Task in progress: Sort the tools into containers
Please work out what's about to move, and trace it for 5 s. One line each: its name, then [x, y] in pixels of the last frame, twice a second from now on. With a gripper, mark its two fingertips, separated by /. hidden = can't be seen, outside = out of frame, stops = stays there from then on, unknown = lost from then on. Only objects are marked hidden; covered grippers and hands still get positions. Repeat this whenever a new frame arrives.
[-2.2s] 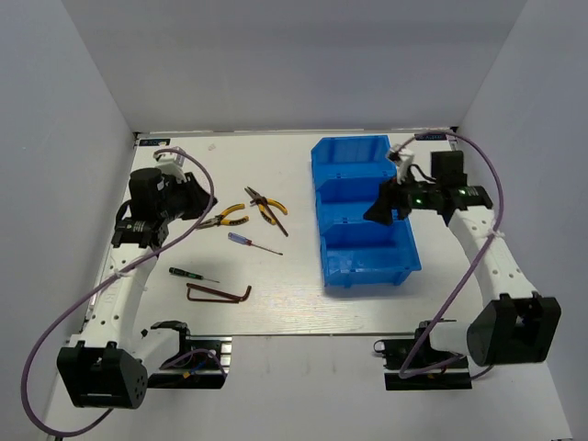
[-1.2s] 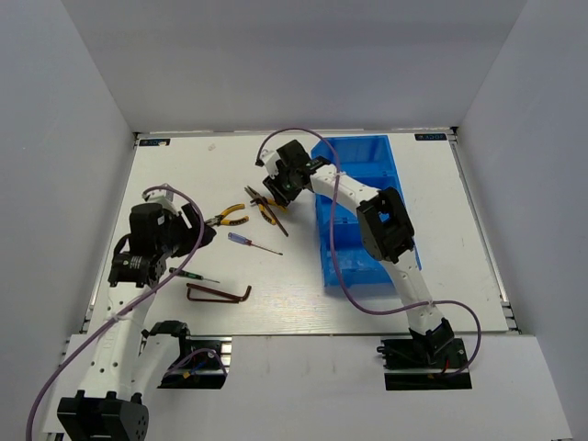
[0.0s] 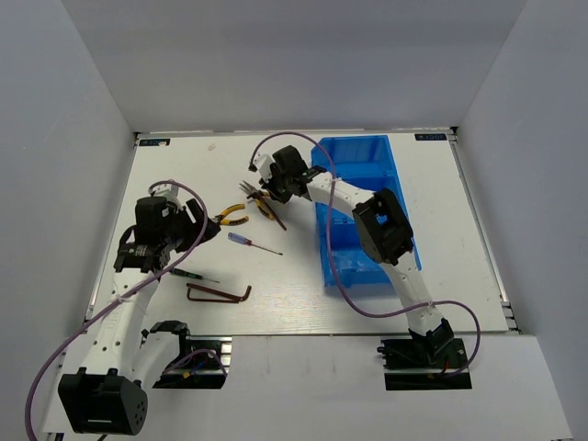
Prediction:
yellow-handled pliers: [262, 199] [264, 184] [269, 169] [295, 159] [320, 166] [343, 173] stops
medium brown hex key: [270, 210] [264, 201] [257, 191] stops
robot's left gripper: [199, 235]/[219, 227] [201, 233]/[220, 225] [203, 234]/[222, 226] [207, 235]/[225, 228] [211, 229]/[225, 220] [216, 212]/[222, 207] [228, 232]/[238, 224] [230, 221]/[239, 213] [229, 228]/[238, 219] [229, 223]/[230, 222] [222, 233]/[232, 224]
robot's right gripper: [273, 196]/[274, 194] [266, 171]/[266, 169] [279, 167]/[280, 165] [355, 126]/[356, 124] [355, 161]/[360, 143] [358, 163]/[368, 144] [361, 184]/[373, 166] [366, 199]/[379, 182] [369, 200]/[382, 183] stops

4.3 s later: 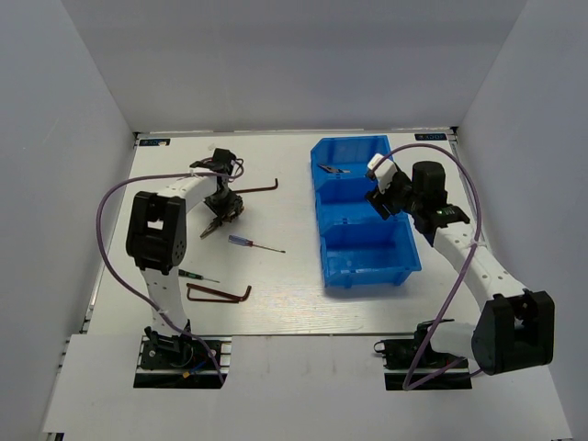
yellow-handled pliers: [222, 220] [221, 220] [220, 220] [219, 219] [218, 219] [234, 202] [301, 132] [329, 152] [343, 165] stops
robot's left gripper: [229, 221]/[235, 214] [227, 227]/[229, 225] [220, 231]/[231, 217] [219, 224]/[228, 209] [218, 227]/[218, 226] [230, 204]/[231, 204] [302, 129]/[303, 128] [329, 150]/[330, 150] [316, 148]/[333, 147] [227, 204]/[256, 194] [187, 263]/[214, 243]
robot's right gripper: [370, 200]/[384, 183] [372, 201]/[386, 184] [372, 204]/[386, 187] [375, 212]/[389, 195] [377, 211]/[392, 195] [377, 211]/[383, 205] [377, 216]/[377, 216] [379, 216]/[380, 215] [369, 220]/[378, 210] [309, 207]/[311, 201] [253, 251]/[257, 238]

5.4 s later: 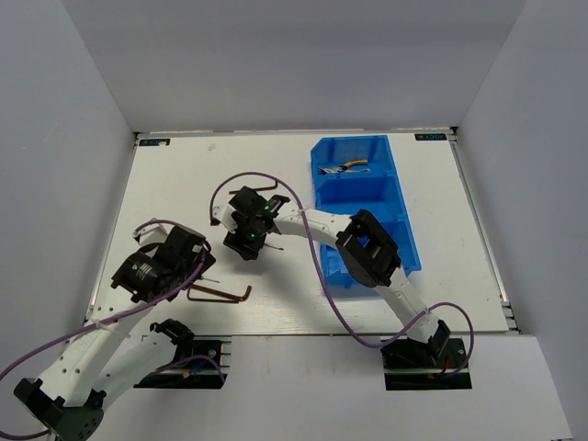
blue-handled screwdriver: [253, 242] [253, 241] [245, 237] [232, 234] [232, 234] [232, 232] [247, 220] [289, 198] [340, 188] [361, 200] [357, 211]
robot's left gripper: [181, 282]/[206, 260] [180, 284]/[205, 261] [179, 285]/[205, 263] [179, 286]/[205, 264] [177, 287]/[204, 266] [177, 288]/[205, 267] [179, 283]/[204, 261] [185, 289]/[205, 264] [179, 286]/[195, 261] [181, 285]/[197, 263] [186, 268]/[190, 263]
robot's right gripper: [245, 258]/[250, 243] [242, 255]/[245, 242] [236, 244]/[240, 231] [239, 242]/[243, 230] [231, 237]/[237, 223] [229, 233]/[232, 225] [241, 233]/[242, 232] [284, 179]/[285, 177] [352, 193]/[352, 191] [360, 202]/[361, 190] [363, 202]/[369, 175]

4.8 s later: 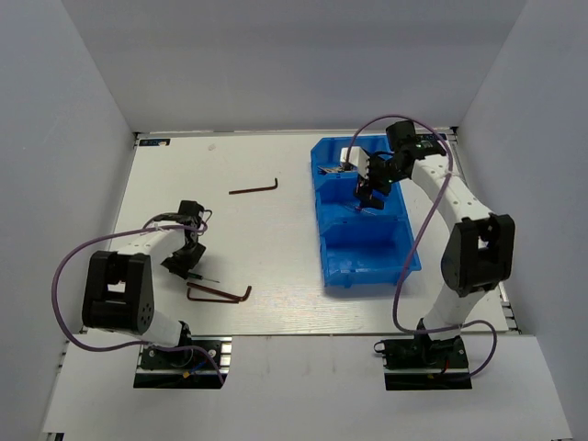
green and black screwdriver: [192, 276] [197, 263] [277, 187] [341, 188] [358, 205] [358, 213] stops
robot's left gripper: [184, 276]/[194, 262] [193, 258]/[193, 258] [279, 163]/[280, 163] [348, 177]/[348, 178] [350, 179]/[357, 186] [265, 175]/[281, 173] [211, 258]/[232, 241] [206, 266]/[227, 248] stops
robot's right gripper: [360, 205]/[364, 179] [362, 202]/[371, 177] [372, 195]/[372, 195] [383, 196]/[385, 194] [380, 202]/[389, 190] [343, 188]/[348, 174] [279, 184]/[282, 168] [257, 187]/[259, 171] [258, 194]/[259, 179] [261, 201]/[262, 187] [271, 216]/[269, 204]

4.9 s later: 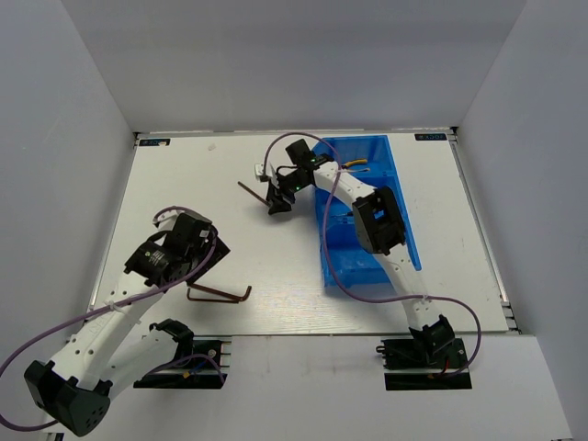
medium brown hex key: [260, 198] [260, 198] [261, 201] [265, 205] [272, 209] [281, 211] [317, 226] [347, 231] [360, 248] [361, 253] [360, 256]
robot's left gripper: [204, 268]/[225, 250] [204, 268]/[226, 250] [204, 268]/[226, 250] [204, 268]/[226, 251] [206, 265]/[227, 248] [214, 260]/[235, 244] [217, 263]/[238, 246] [226, 265]/[247, 249] [225, 265]/[246, 250] [229, 269]/[229, 269] [214, 287]/[223, 277]
robot's right gripper: [269, 214]/[267, 201] [269, 214]/[269, 205] [266, 219]/[266, 209] [272, 221]/[271, 219] [280, 231]/[280, 231] [284, 225]/[284, 225] [323, 239]/[323, 239] [363, 260]/[363, 260] [372, 255]/[369, 248] [365, 241]/[365, 241] [363, 249]/[364, 248]

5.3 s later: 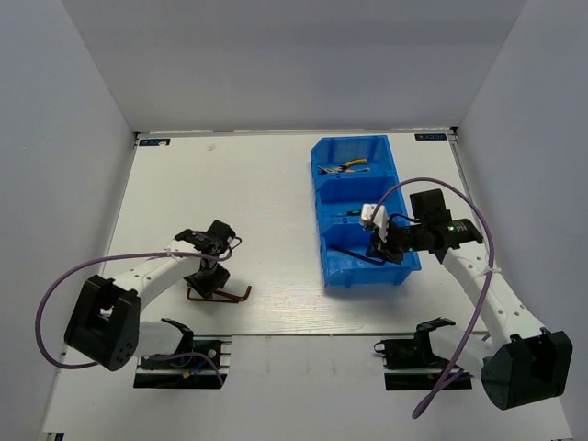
thick brown hex key: [221, 293] [224, 289] [244, 260] [286, 224] [332, 218] [350, 236] [351, 256] [360, 260] stops
robot's left gripper: [210, 296]/[219, 287] [213, 289]/[220, 281] [221, 276]/[223, 274] [282, 198]/[284, 197] [331, 207]/[334, 206] [348, 226]/[351, 225] [348, 235]/[367, 225] [238, 280]/[253, 267] [209, 317]/[223, 298] [211, 312]/[222, 294] [215, 302]/[217, 297]
robot's right gripper: [366, 253]/[366, 252] [368, 253]/[369, 252] [371, 255]/[371, 254] [375, 251]/[375, 251] [410, 212]/[410, 212] [417, 211]/[417, 211] [414, 214]/[414, 214] [367, 237]/[367, 237] [343, 240]/[343, 240] [351, 249]/[351, 249] [355, 250]/[355, 250]

